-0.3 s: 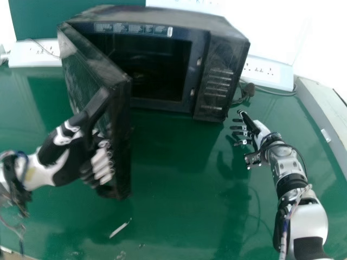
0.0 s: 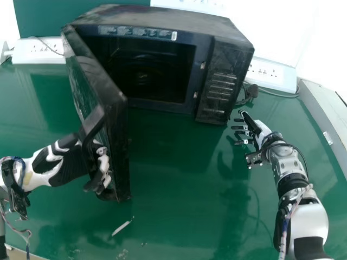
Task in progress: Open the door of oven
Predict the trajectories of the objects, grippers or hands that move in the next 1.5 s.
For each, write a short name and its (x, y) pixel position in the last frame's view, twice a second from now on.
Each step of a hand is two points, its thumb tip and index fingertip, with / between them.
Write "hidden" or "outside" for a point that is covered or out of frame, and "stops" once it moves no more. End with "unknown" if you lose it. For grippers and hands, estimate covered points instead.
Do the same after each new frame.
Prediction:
black microwave oven door: (98, 112) (58, 118) (36, 96) (37, 95)
left robot hand: (83, 135)/(102, 150) (23, 124)/(33, 146) outside outside

